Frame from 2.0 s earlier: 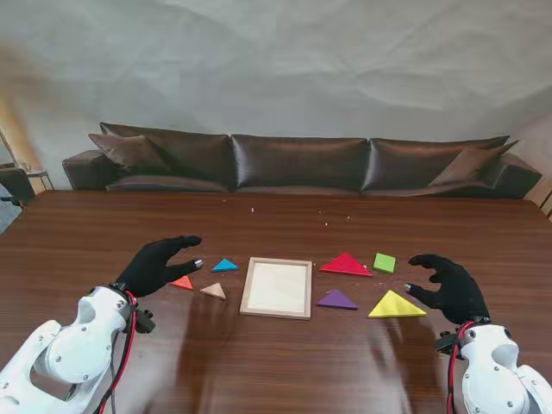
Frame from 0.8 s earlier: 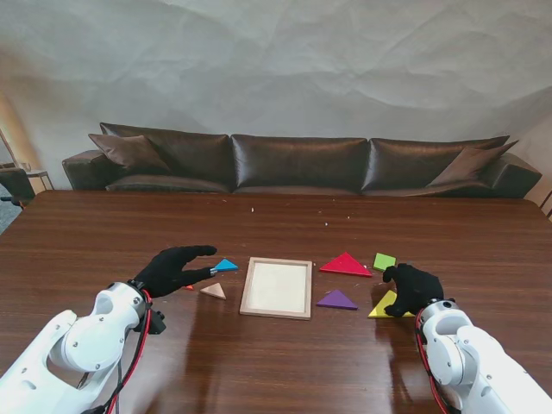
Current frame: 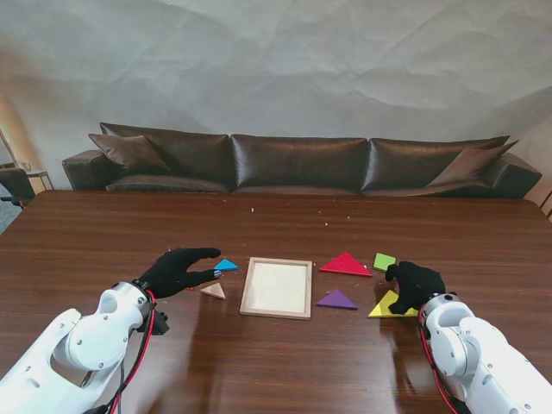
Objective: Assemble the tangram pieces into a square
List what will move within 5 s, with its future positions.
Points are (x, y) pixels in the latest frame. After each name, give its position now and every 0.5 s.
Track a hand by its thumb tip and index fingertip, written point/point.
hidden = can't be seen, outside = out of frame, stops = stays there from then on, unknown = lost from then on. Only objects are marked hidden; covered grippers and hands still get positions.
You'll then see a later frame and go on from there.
left black-gloved robot hand: (220, 273)/(220, 253) (222, 274)/(222, 254) (223, 275)/(223, 254) (224, 276)/(225, 256) (225, 276)/(226, 256) (224, 277)/(225, 258) (226, 277)/(227, 258) (227, 277)/(228, 257) (229, 278)/(230, 259) stops
right black-gloved robot hand: (389, 309)/(387, 280) (392, 312)/(390, 284) (391, 314)/(388, 286) (391, 315)/(388, 287) (391, 314)/(389, 289) (393, 315)/(390, 291) (400, 321)/(400, 292) (391, 323)/(398, 292) (388, 321)/(393, 294) stops

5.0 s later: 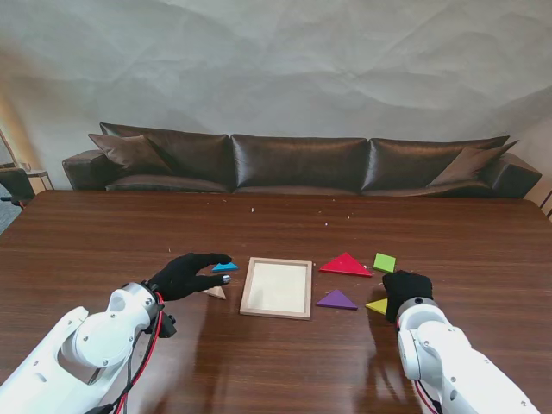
large yellow triangle: (395, 308) (397, 309) (398, 309) (399, 306) (398, 301) (364, 288) (325, 285) (285, 283) (278, 288) (277, 294) (276, 298)
right black-gloved robot hand: (390, 320)/(392, 295) (391, 320)/(392, 296) (391, 320)/(391, 296) (392, 318)/(391, 294) (391, 314)/(388, 290) (359, 300)/(352, 279) (320, 296)/(310, 277) (281, 292)/(268, 275) (275, 296)/(260, 280) (274, 301)/(259, 286) (273, 304)/(257, 291)

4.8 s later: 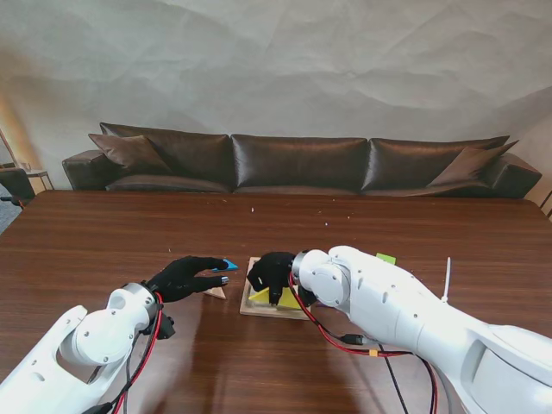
right black-gloved robot hand: (273, 304)/(258, 290) (273, 304)/(257, 293) (273, 305)/(255, 295) (270, 303)/(253, 291) (267, 300)/(251, 285) (265, 293)/(253, 278) (270, 284)/(264, 273) (277, 289)/(272, 279) (279, 291)/(276, 283) (277, 294)/(275, 287) (273, 291)/(272, 282)

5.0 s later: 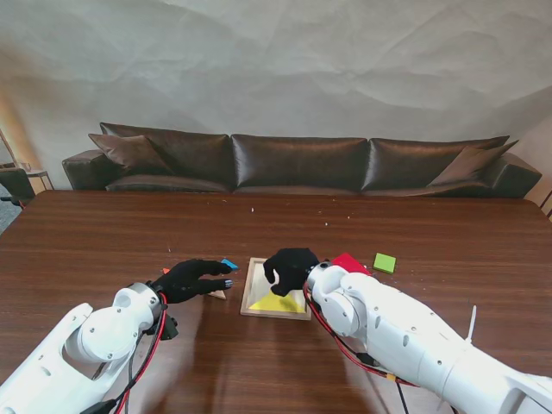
large red triangle: (346, 266) (346, 266) (346, 266) (346, 266) (346, 266) (346, 266) (346, 266) (347, 265) (348, 264) (348, 263) (345, 253)
right black-gloved robot hand: (273, 291)/(272, 282) (303, 267)/(302, 252) (324, 269)/(322, 248) (343, 270)/(341, 244) (345, 274)/(341, 250) (346, 276)/(342, 252) (347, 275)/(342, 253) (347, 277)/(342, 254) (347, 277)/(342, 254) (348, 275)/(343, 254) (341, 262)/(342, 244)

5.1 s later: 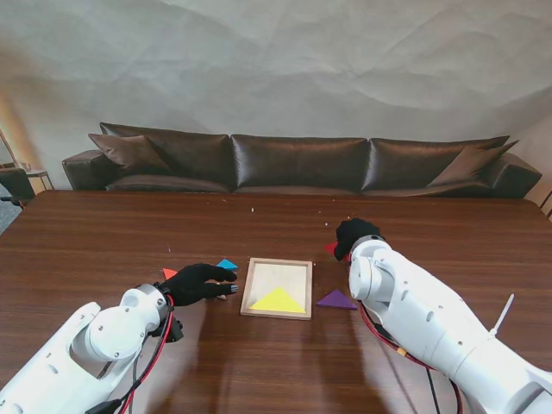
large red triangle: (344, 250) (317, 260) hidden hidden hidden hidden hidden hidden hidden hidden (294, 285)
right black-gloved robot hand: (339, 259)/(342, 241) (305, 261)/(319, 247) (291, 269)/(307, 260) (289, 272)/(306, 263) (289, 274)/(307, 265) (290, 275)/(309, 267) (288, 276)/(307, 267) (286, 276)/(305, 267) (281, 279)/(301, 267) (274, 280)/(292, 269) (270, 284)/(286, 272)

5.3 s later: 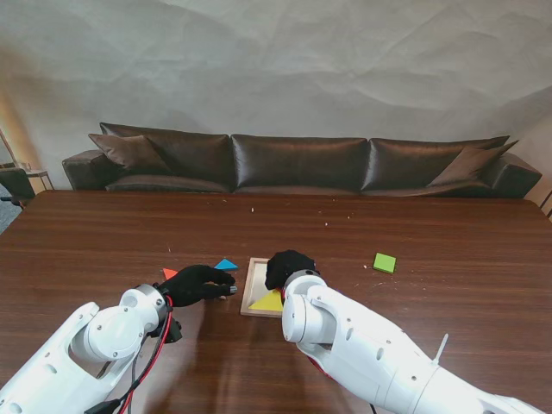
left black-gloved robot hand: (236, 289)/(234, 282) (236, 289)/(234, 282) (236, 290)/(234, 282) (237, 290)/(234, 282) (238, 290)/(236, 283) (234, 274)/(232, 265) (228, 257)/(226, 246) (226, 258)/(224, 241) (228, 267)/(229, 245) (226, 272)/(228, 248) (225, 273)/(228, 252)
right black-gloved robot hand: (269, 287)/(285, 274) (273, 288)/(288, 275) (278, 288)/(290, 276) (284, 277)/(295, 265) (307, 264)/(318, 250) (321, 263)/(329, 251) (326, 265)/(333, 253) (328, 264)/(335, 252) (329, 266)/(337, 255) stops

